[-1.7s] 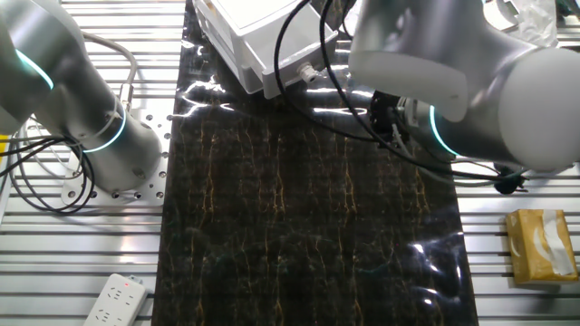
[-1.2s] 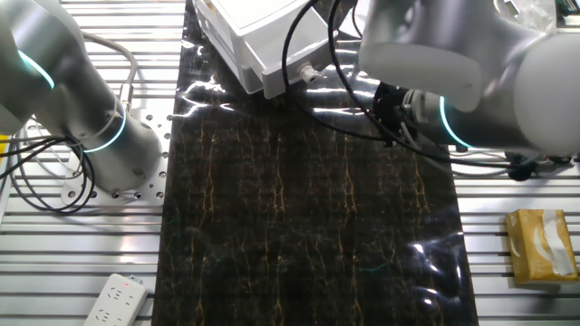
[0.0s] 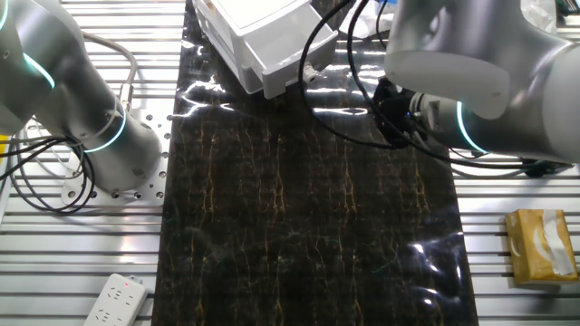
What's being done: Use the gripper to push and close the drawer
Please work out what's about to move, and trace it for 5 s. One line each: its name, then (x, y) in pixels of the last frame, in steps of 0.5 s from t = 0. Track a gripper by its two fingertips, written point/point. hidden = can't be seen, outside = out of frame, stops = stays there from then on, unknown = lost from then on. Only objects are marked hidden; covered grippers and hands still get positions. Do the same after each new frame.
gripper: (371, 112)/(371, 112) (364, 108)/(364, 108) (354, 90)/(354, 90) (339, 70)/(339, 70) (334, 58)/(334, 58) stops

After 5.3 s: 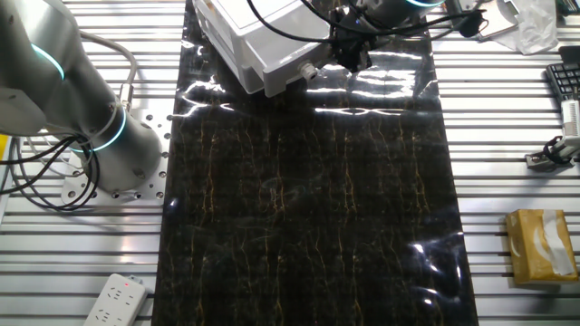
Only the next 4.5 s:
white plastic drawer with white knob: (279, 42) (279, 41) (276, 38) (270, 31) (262, 22) (258, 17) stops
gripper: (332, 57)/(332, 57) (331, 57)/(331, 57) (321, 57)/(321, 57) (315, 55)/(315, 55) (308, 49)/(308, 49) (306, 40)/(306, 40) (303, 34)/(303, 34) (304, 35)/(304, 35) (314, 39)/(314, 39) (327, 49)/(327, 49)

